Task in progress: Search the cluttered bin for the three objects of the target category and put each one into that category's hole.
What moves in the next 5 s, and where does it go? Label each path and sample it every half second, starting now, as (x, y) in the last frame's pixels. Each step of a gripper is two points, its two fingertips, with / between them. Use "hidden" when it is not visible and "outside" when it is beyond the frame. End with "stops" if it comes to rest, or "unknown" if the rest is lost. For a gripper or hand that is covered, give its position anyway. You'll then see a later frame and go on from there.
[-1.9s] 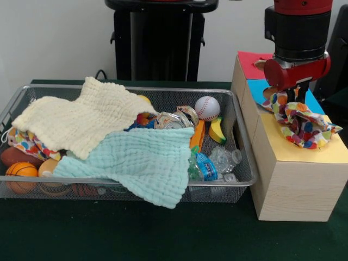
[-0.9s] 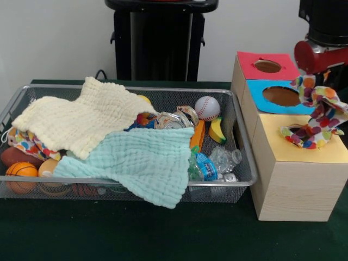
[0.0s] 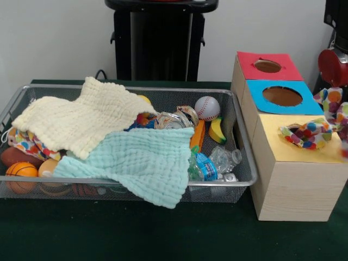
polka-dot cloth: (341, 115) (342, 119) (331, 125) (308, 129) (291, 123) (292, 122) (300, 123) (304, 127) (305, 136) (305, 143) (306, 148)
polka-dot cloth: (307, 135) (307, 135) (307, 135) (307, 135) (307, 135) (307, 135) (308, 135) (308, 137) (308, 140) (307, 144) hidden
gripper: (347, 117)/(347, 117) outside (333, 121)/(333, 121) (304, 126)/(304, 126) (288, 119)/(288, 119) (287, 118)/(287, 118) (297, 120)/(297, 120) (302, 126)/(302, 126) (303, 137)/(303, 137) (302, 147)/(302, 147) (300, 167)/(300, 167)

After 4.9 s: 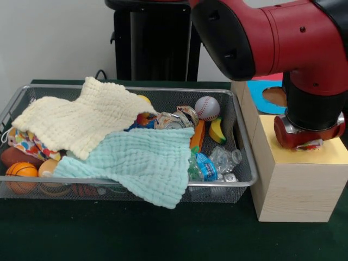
polka-dot cloth: (306, 148) (307, 149) (307, 149) (306, 148) (306, 146) (306, 142) (305, 139) stops
gripper: (299, 165)/(299, 165) (301, 169)/(301, 169) (300, 169)/(300, 169) (302, 168)/(292, 170) (302, 167)/(291, 170) (307, 152)/(293, 154) (320, 115)/(299, 118) (317, 101)/(292, 104) (255, 109)/(228, 110) (203, 115)/(177, 114) (174, 119)/(150, 118)

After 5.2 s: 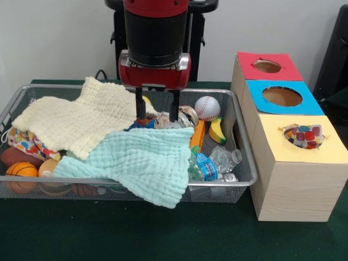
gripper: (163, 121)/(140, 120) (127, 121)/(105, 120) (79, 119)/(58, 117) (61, 121)/(41, 119) (67, 129)/(47, 128) (68, 136)/(48, 135) (52, 138)/(32, 138) (40, 135)/(19, 136) (39, 137)/(18, 137) (43, 145)/(23, 146) (52, 149)/(31, 150)

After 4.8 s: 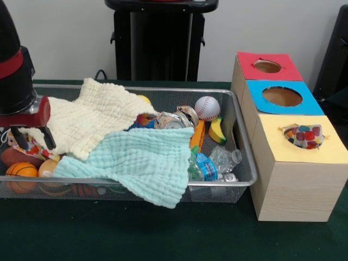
gripper: (45, 150)/(25, 150) (58, 143)/(37, 144) (77, 116)/(56, 118) (95, 72)/(73, 74) (89, 78)/(67, 80) (65, 106)/(44, 107) (47, 118)/(26, 119) (30, 131)/(9, 131) (16, 155)/outside (28, 163)/(7, 165) (32, 158)/(12, 160)

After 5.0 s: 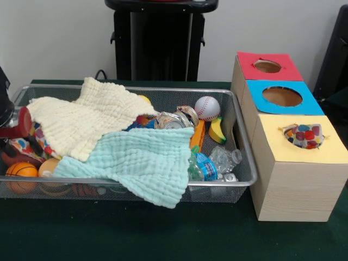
polka-dot cloth: (35, 140) (34, 138) (34, 138) (40, 138) (44, 138) (46, 139) (48, 137) (41, 133) (77, 103) (154, 103) (222, 108)
cream towel: (85, 117) (85, 117) (85, 117) (87, 117) (88, 116) (89, 116) (89, 116) (91, 115) stops
gripper: (32, 158)/(12, 161) (30, 142)/(10, 145) (26, 132)/(6, 134) (36, 130)/(16, 133) (46, 130)/(27, 134) (36, 134)/(36, 134) (37, 134)/(37, 134) (38, 111)/(38, 111) (49, 77)/(49, 77) (134, 61)/(134, 61) (229, 79)/(229, 79)

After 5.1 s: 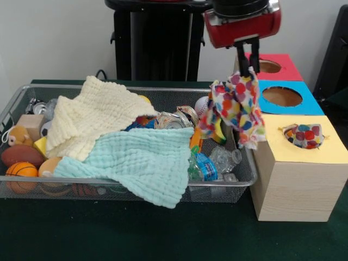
polka-dot cloth: (234, 109) (252, 82) (267, 60) (292, 67) (297, 92) (299, 109) (301, 104) (325, 86) (329, 113) (321, 140) (310, 147)
gripper: (244, 77)/(244, 77) (259, 47)/(259, 47) (269, 22)/(269, 22) (302, 23)/(302, 23) (312, 49)/(312, 49) (299, 80)/(299, 80) (301, 82)/(301, 82) (338, 38)/(338, 38) (346, 69)/(346, 69) (326, 113)/(326, 113) (298, 119)/(298, 119)

